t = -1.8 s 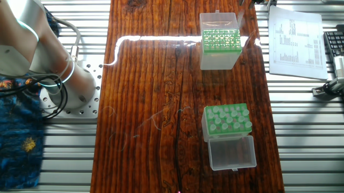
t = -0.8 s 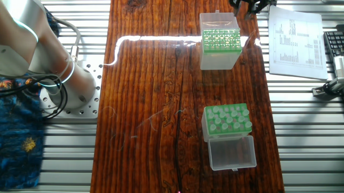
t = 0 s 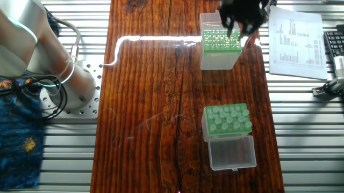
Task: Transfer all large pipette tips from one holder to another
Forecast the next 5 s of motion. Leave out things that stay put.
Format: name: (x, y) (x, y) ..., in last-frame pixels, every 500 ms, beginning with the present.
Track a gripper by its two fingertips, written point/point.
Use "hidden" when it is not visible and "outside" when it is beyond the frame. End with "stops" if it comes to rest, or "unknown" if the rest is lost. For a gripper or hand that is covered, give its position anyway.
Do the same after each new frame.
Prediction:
gripper: (231, 39)/(238, 41) (235, 65)/(242, 66) (231, 77)/(238, 78) (225, 86)/(232, 86) (220, 95)/(227, 95) (218, 99)/(224, 98) (217, 102)/(224, 102) (213, 104)/(220, 104) (213, 106)/(220, 106) stops

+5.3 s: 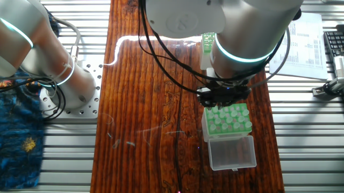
gripper: (210, 108)/(217, 107) (212, 108)/(219, 108) (212, 109)/(219, 109) (212, 110)/(219, 109) (212, 110)/(219, 110) (214, 110)/(218, 110) (214, 110)/(217, 110) (214, 109)/(217, 109) (215, 109)/(218, 109) (215, 108)/(218, 108) (218, 107)/(221, 107)

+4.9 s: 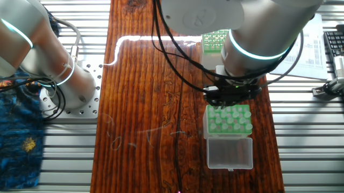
large clear pipette tip: (214, 116) (215, 116) (215, 115) (216, 114) (216, 112) (217, 109) (218, 106) (219, 104) (220, 101) (220, 99) (221, 96)
gripper: (217, 107)/(221, 107) (218, 106)/(221, 106) (218, 105)/(221, 105) (219, 105)/(222, 105) (219, 102)/(222, 103) (220, 99)/(223, 99) (220, 97)/(223, 97) (219, 95)/(222, 95) (221, 94)/(224, 94) (222, 91)/(225, 92) (223, 88)/(227, 88)

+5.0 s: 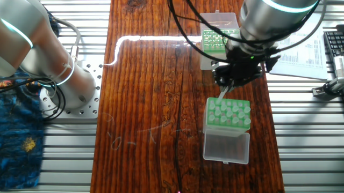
large clear pipette tip: (221, 96) (222, 93) (223, 90) (225, 86) (229, 79) (233, 72) (236, 56) (237, 45) (239, 33) (240, 24) (241, 18)
gripper: (224, 87)/(227, 87) (226, 83)/(229, 83) (226, 80)/(229, 80) (231, 74)/(234, 74) (235, 64)/(238, 64) (237, 54)/(240, 55) (240, 42)/(244, 43) (241, 30)/(244, 31) (242, 18)/(245, 19) (242, 12)/(246, 13) (244, 7)/(247, 8)

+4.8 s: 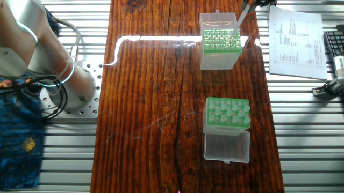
large clear pipette tip: (241, 20) (242, 16) (242, 14) stops
gripper: (243, 10)/(246, 11) (244, 6)/(247, 7) stops

